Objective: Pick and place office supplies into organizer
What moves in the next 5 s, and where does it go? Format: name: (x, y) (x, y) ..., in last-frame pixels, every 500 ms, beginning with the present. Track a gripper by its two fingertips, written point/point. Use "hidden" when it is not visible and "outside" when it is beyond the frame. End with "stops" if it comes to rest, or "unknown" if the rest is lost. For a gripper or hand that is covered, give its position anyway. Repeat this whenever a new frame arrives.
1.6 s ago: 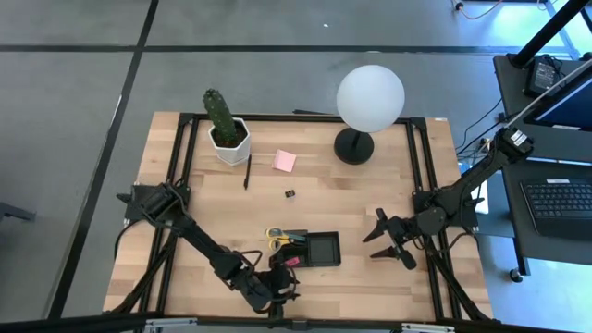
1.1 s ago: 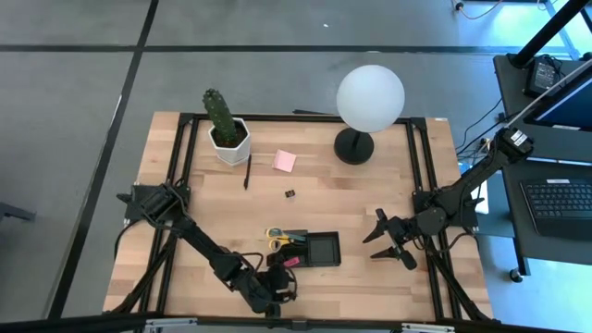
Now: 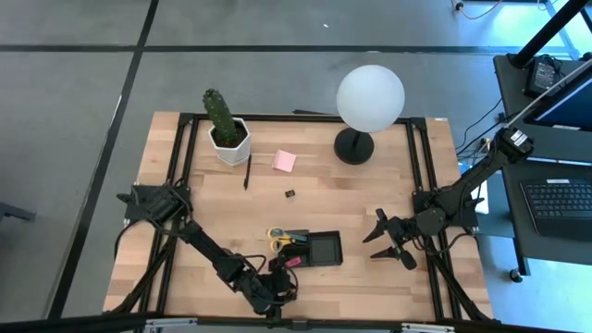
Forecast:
robot's left gripper: (297, 289)/(297, 299) (297, 292)/(297, 297) (297, 298)/(297, 299) (300, 299)/(300, 299) (303, 279)/(303, 280) (301, 273)/(301, 273) (300, 270)/(300, 270) (298, 265)/(298, 265) (298, 264)/(298, 266) (303, 264)/(302, 267) (298, 244)/(299, 249)

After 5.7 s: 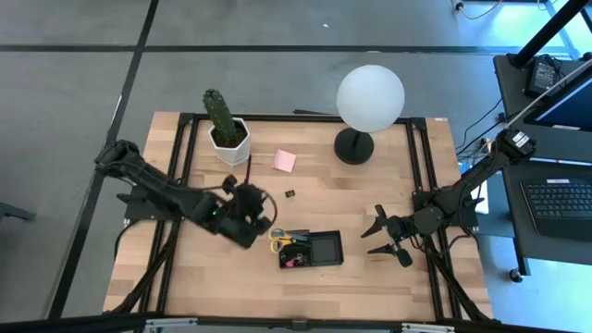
black pen: (248, 172) hidden (248, 172) (248, 172) hidden hidden hidden (267, 176) (275, 186) (289, 208) (290, 214)
robot's left gripper: (264, 192)/(267, 196) (253, 176)/(261, 183) (247, 172)/(256, 176) (243, 178)/(251, 182) (242, 184)/(250, 188) (246, 186)/(250, 188) (247, 185)/(249, 186) (250, 186)/(251, 188) (259, 187)/(260, 189) (277, 197)/(276, 198) (282, 199)/(281, 199)

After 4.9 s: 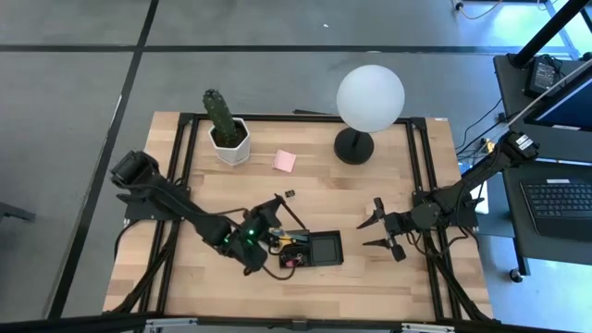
black pen: (290, 213) (290, 220) (290, 223) (285, 227) (288, 220) (290, 222) (295, 229) (300, 234) (299, 236) stops
robot's left gripper: (282, 198)/(281, 198) (282, 208)/(281, 208) (283, 209)/(282, 209) (280, 214)/(279, 214) (283, 207)/(281, 206) (288, 208)/(286, 207) (297, 214)/(296, 213) (307, 220)/(305, 219) (308, 223)/(305, 221) (309, 221)/(306, 219) (299, 186)/(300, 189)

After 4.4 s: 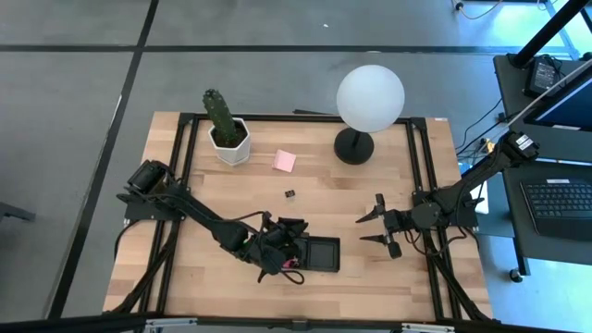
robot's left gripper: (308, 223)/(305, 221) (306, 200)/(306, 202) (288, 167)/(290, 172) (289, 154)/(291, 158) (295, 157)/(296, 167) (293, 176)/(292, 185) (294, 181)/(291, 190) (294, 189)/(291, 199) stops
robot's right gripper: (360, 238)/(356, 224) (359, 238)/(356, 224) (353, 223)/(352, 210) (351, 216)/(352, 203) (351, 208)/(352, 196) stops

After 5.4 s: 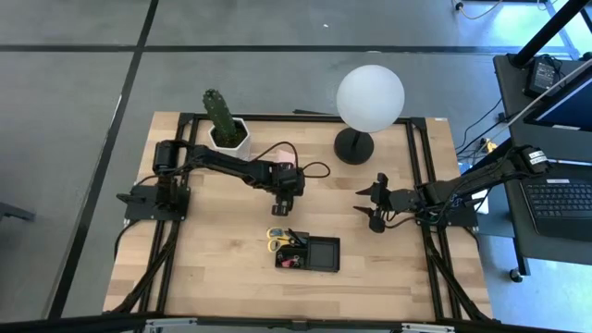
robot's left gripper: (292, 193)/(292, 194) (300, 181)/(300, 183) (308, 227)/(308, 228) (294, 273)/(294, 273) (291, 272)/(291, 272) (290, 264)/(290, 264) (289, 260)/(289, 260) (293, 263)/(293, 267) (307, 260)/(306, 264) (291, 191)/(292, 195) (278, 157)/(279, 160)

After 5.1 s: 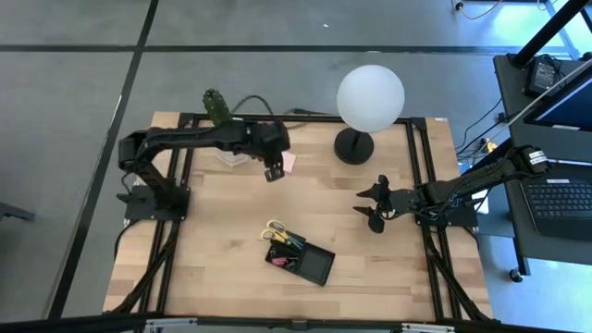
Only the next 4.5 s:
pink sticky note pad: (285, 161) (285, 161) (285, 161) (285, 161) (286, 163) (293, 169) (299, 175) stops
robot's left gripper: (279, 155)/(280, 158) (278, 147)/(279, 149) (277, 147)/(278, 150) (282, 151)/(283, 154) (278, 156)/(279, 159) (282, 166)/(283, 168) (288, 175)/(289, 177) stops
robot's right gripper: (353, 208)/(356, 196) (351, 199)/(354, 188) (348, 188)/(353, 176) (349, 183)/(353, 172) (349, 182)/(354, 170) (348, 182)/(353, 170) (335, 190)/(338, 177) (317, 187)/(316, 177) (311, 185)/(307, 176) (311, 186)/(307, 177)

